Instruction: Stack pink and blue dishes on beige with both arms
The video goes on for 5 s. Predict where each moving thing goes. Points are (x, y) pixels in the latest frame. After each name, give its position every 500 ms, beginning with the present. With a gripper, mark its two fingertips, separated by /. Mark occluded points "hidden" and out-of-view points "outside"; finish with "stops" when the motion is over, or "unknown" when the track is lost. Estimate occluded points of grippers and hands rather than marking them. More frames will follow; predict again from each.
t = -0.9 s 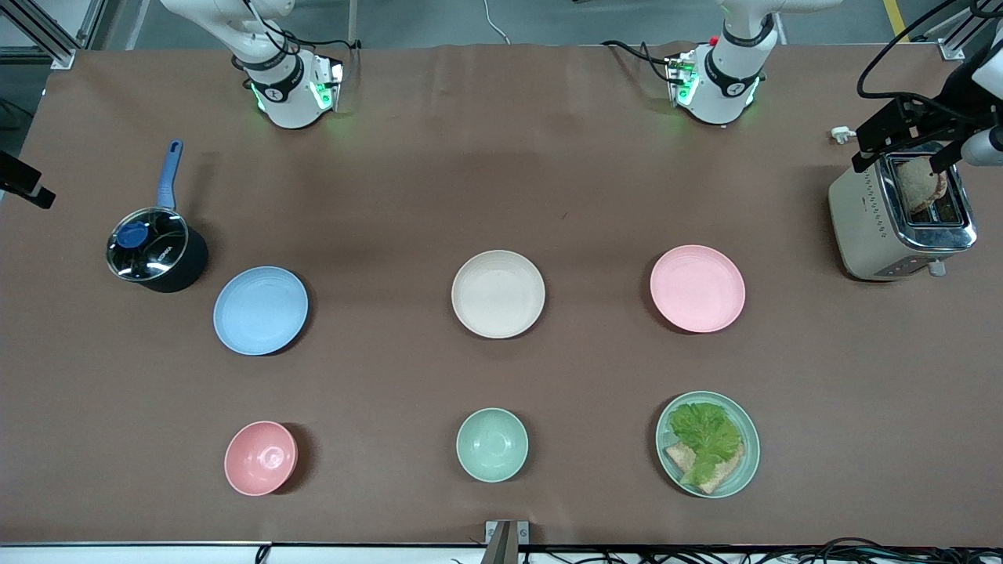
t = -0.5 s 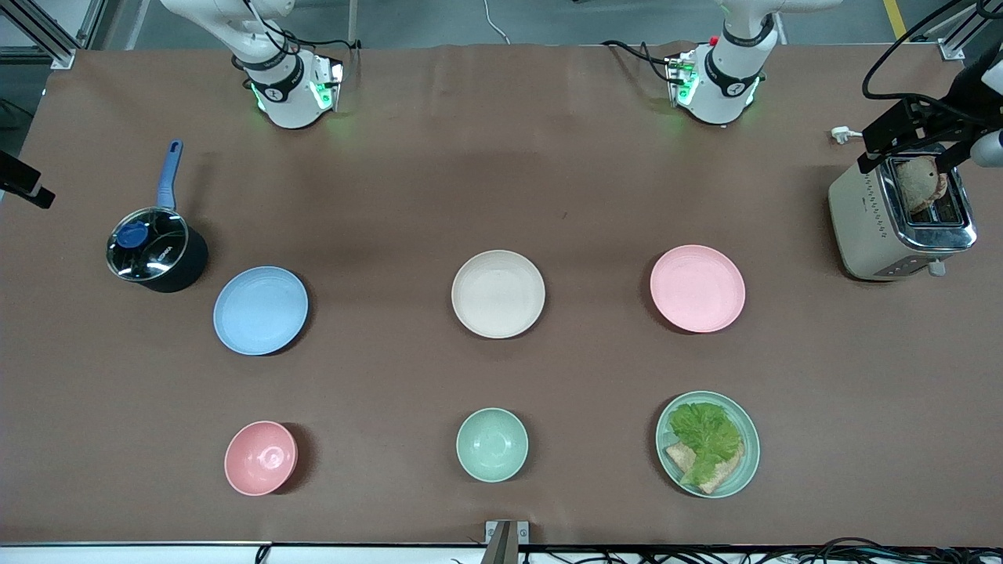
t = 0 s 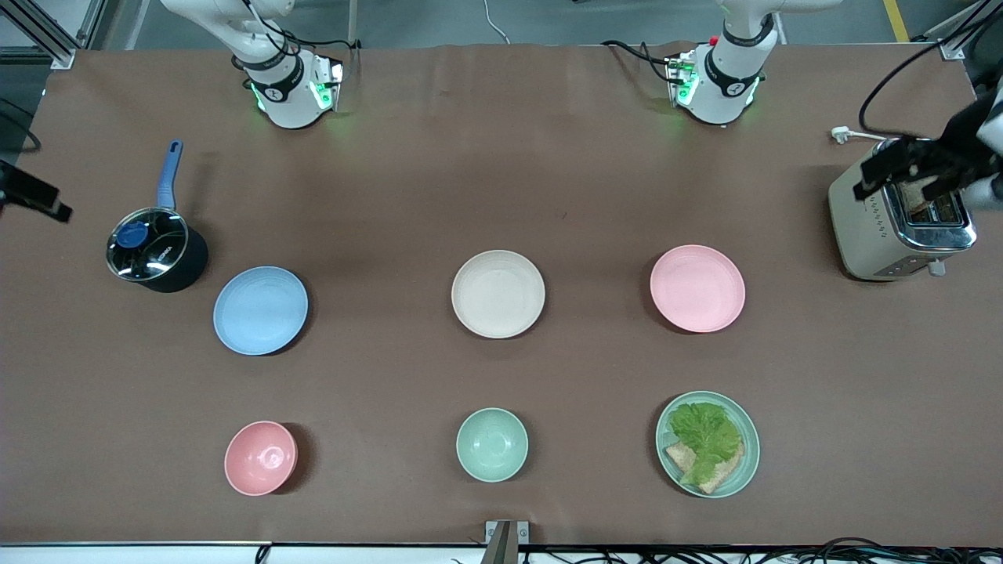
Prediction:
pink plate: (697, 288) (697, 288) (697, 288) (697, 288) (691, 292) (664, 279) (567, 243) (512, 248) (503, 279) (498, 291) (498, 291)
blue plate: (260, 310) (260, 310) (260, 310) (260, 310) (260, 310) (266, 310) (238, 302) (233, 304) (296, 310) (376, 295) (451, 267)
robot's left gripper: (859, 195)/(921, 196) (785, 256)/(831, 262) (743, 281)/(781, 289) (721, 289)/(748, 296) (730, 301)/(732, 301) (717, 297)/(719, 298) (612, 258)/(614, 259) (556, 261)/(558, 261) (543, 285)/(546, 285) (528, 295)/(552, 298) (602, 273)/(650, 276)
robot's right gripper: (4, 213)/(67, 218) (118, 302)/(165, 300) (175, 313)/(216, 309) (198, 309)/(231, 306) (215, 306)/(241, 304) (227, 306)/(237, 305) (194, 301)/(196, 300) (184, 298)/(186, 298) (246, 298)/(248, 298) (324, 285)/(326, 285) (404, 259)/(406, 259)

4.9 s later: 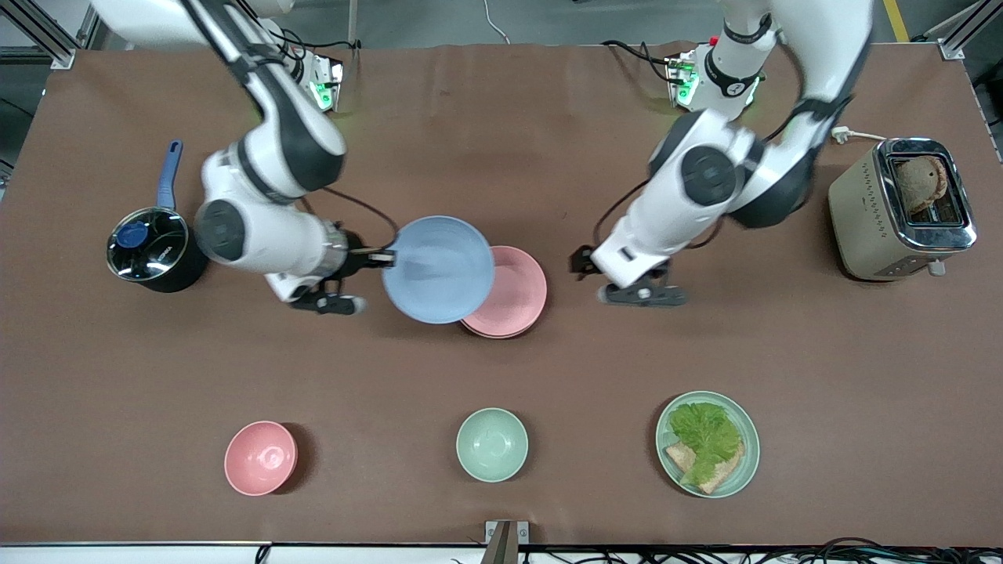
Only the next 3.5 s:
blue plate: (439, 269) (500, 255) (506, 263) (513, 270) stops
robot's left gripper: (577, 277)/(624, 281) (701, 262)/(756, 264) (811, 210)/(876, 214) (869, 176)/(943, 181) (884, 183)/(954, 182) stops
robot's right gripper: (386, 263)/(387, 263) (454, 247)/(455, 247) (466, 255)/(468, 255) (469, 257)/(473, 257) (451, 259)/(469, 261) (317, 253)/(364, 261) (67, 219)/(121, 236) outside/(45, 202)

